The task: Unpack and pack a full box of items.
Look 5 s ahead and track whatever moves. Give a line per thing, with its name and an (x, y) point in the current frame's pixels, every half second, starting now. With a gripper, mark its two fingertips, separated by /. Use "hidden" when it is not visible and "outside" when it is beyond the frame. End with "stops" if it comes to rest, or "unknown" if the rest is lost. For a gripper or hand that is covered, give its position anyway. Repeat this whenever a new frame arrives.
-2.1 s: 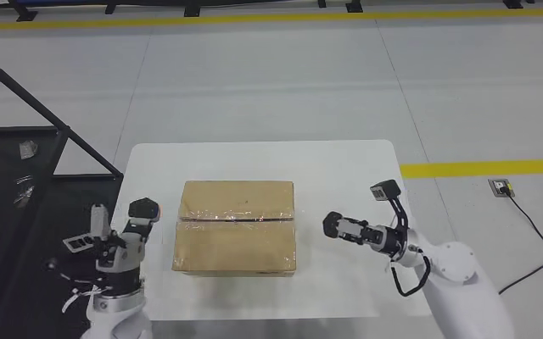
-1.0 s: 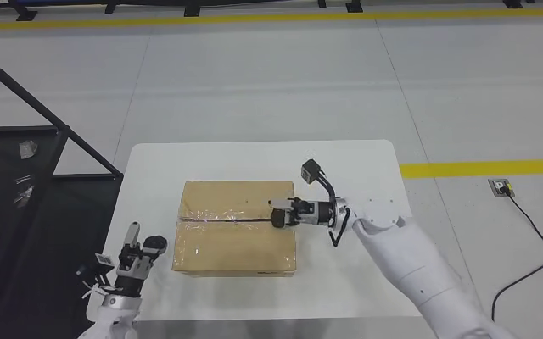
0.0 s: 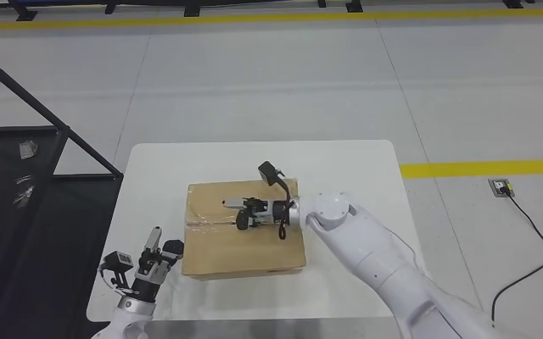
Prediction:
robot's right gripper: (224, 200)/(239, 220) (199, 200)/(218, 220) (185, 211)/(209, 226) (218, 203)/(236, 217) (240, 201)/(259, 207) (259, 217)/(282, 218) (267, 221)/(289, 221) (252, 214)/(286, 212) (285, 196)/(318, 202) (281, 206)/(311, 209) (276, 208)/(303, 214)

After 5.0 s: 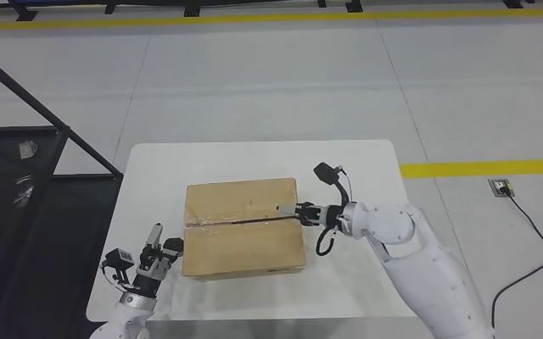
robot's left gripper: (179, 241)/(157, 225) (180, 241)/(157, 225) (181, 242)/(159, 226) (182, 242)/(160, 227) (172, 242)/(147, 226) (169, 242)/(144, 226) (166, 244)/(139, 228) (164, 245)/(137, 229) (165, 244)/(138, 228) (166, 242)/(140, 226) (169, 241)/(144, 224)
robot's right gripper: (276, 208)/(303, 214) (281, 198)/(304, 210) (276, 206)/(296, 219) (300, 182)/(306, 190) (258, 195)/(272, 208) (225, 210)/(245, 222) (187, 220)/(215, 230) (175, 210)/(201, 222) (171, 214)/(196, 228) (191, 216)/(214, 229) (230, 200)/(248, 213)

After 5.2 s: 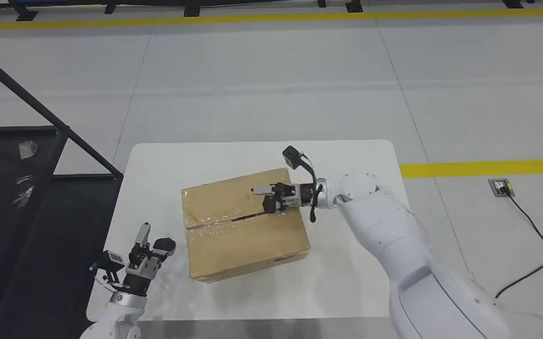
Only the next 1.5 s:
robot's right gripper: (253, 188)/(266, 204) (288, 170)/(289, 189) (305, 184)/(303, 202) (316, 176)/(314, 199)

